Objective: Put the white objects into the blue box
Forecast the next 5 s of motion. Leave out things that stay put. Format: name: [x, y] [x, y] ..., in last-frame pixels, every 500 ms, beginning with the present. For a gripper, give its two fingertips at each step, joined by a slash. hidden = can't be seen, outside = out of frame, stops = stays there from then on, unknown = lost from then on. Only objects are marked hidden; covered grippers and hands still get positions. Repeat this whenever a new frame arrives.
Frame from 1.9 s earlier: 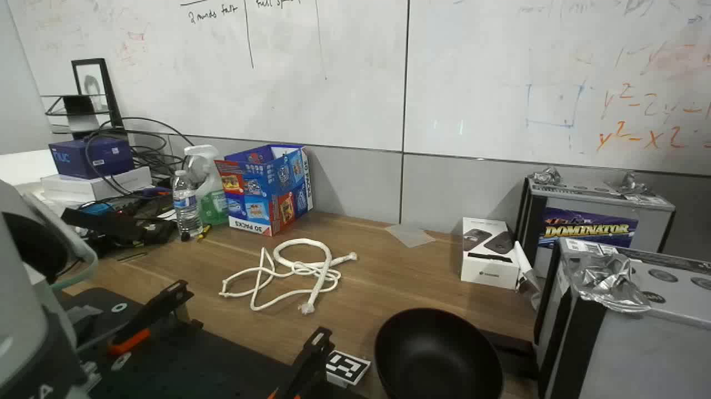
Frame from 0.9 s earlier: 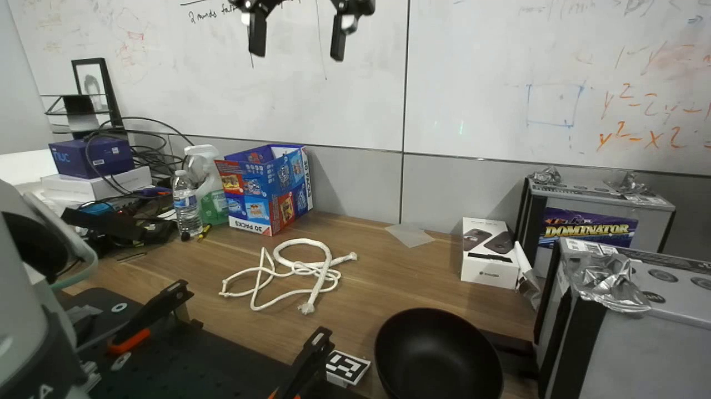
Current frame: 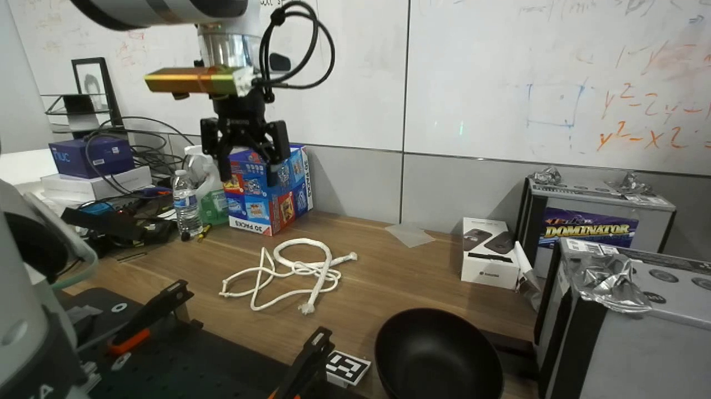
gripper: [273, 183]/[230, 179] [255, 230]/[217, 223] [264, 258]/[231, 249] [267, 276]/[238, 267] [274, 271]/[246, 261] [275, 276]/[247, 266] [275, 283]/[248, 272] [276, 283]/[249, 272] [277, 285]/[250, 274] [270, 283]/[259, 278] [265, 280]/[263, 279]

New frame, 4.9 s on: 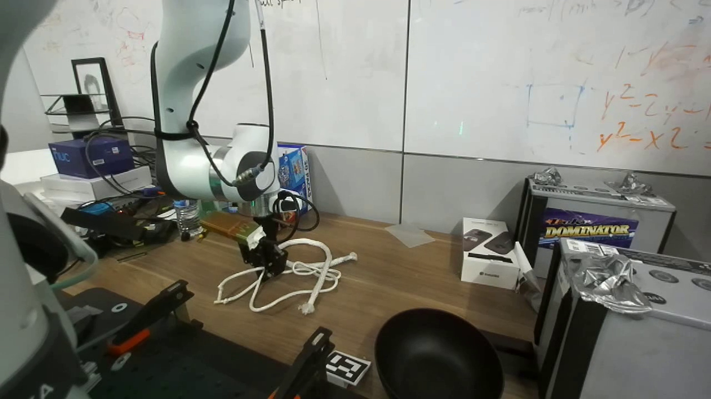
thin white rope: [274, 282] [271, 266] [282, 228] [280, 191] [263, 157] [265, 123] [271, 100] [266, 93] [251, 99] [244, 111] [242, 125]
gripper: [266, 280]/[264, 279] [253, 248]/[252, 247] [283, 184]/[281, 183] [277, 146]/[276, 145] [261, 111]/[260, 110] [268, 72]/[267, 72] [271, 46]/[271, 46] [263, 43]/[263, 42] [245, 47]/[245, 46] [243, 66]/[242, 65] [241, 84]/[240, 84]

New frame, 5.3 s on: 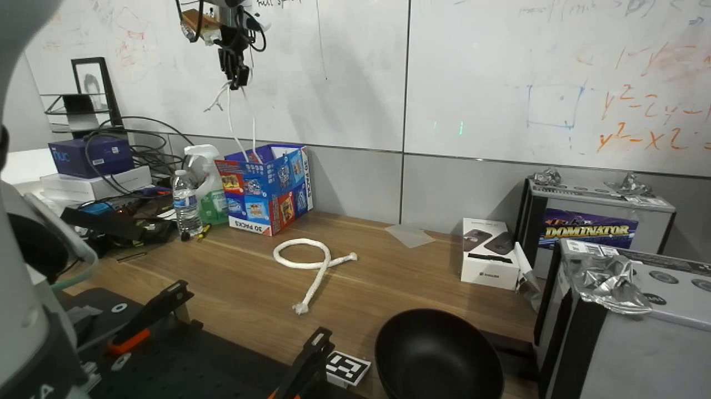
thin white rope: [239, 131] [239, 143] [245, 155] [255, 164] [259, 170] hidden hidden hidden hidden hidden hidden
gripper: [236, 92]/[235, 91] [235, 103]/[234, 103] [243, 116]/[242, 116] [255, 125]/[254, 125] [266, 132]/[257, 128] [286, 132]/[262, 127] [313, 112]/[283, 113] [335, 145]/[303, 145] [336, 192]/[304, 185] [330, 223]/[298, 214] [333, 250]/[302, 241]

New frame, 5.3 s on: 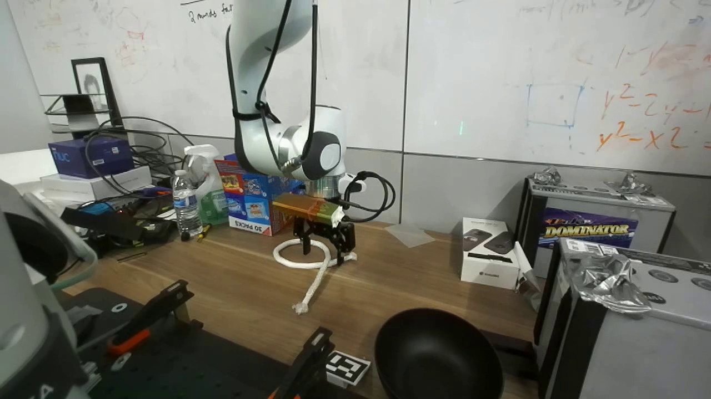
thick white rope: [311, 266] [311, 266] [311, 266] [311, 266] [315, 267] [300, 255] [287, 214] [281, 176] [278, 149] [276, 123] [272, 129]
gripper: [339, 262]/[308, 253] [344, 266]/[314, 259] [348, 266]/[319, 259] [345, 267]/[323, 262] [338, 265]/[335, 265] [323, 260]/[321, 259] [300, 203]/[298, 201] [291, 154]/[289, 152] [291, 120]/[289, 119] [286, 107]/[284, 106] [267, 128]/[266, 127]

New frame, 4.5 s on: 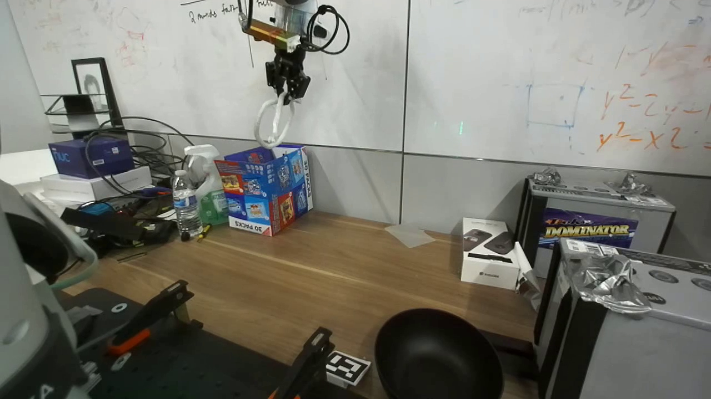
thick white rope: [276, 121] [271, 129] [267, 137] [263, 146] [259, 153] [256, 160] hidden hidden hidden hidden hidden
gripper: [285, 107]/[283, 106] [267, 130]/[265, 129] [267, 138]/[265, 137] [276, 129]/[274, 128] [271, 131]/[269, 130] [271, 142]/[262, 138] [285, 144]/[264, 137] [317, 119]/[287, 119] [349, 88]/[312, 92] [372, 60]/[328, 67] [349, 42]/[289, 49]

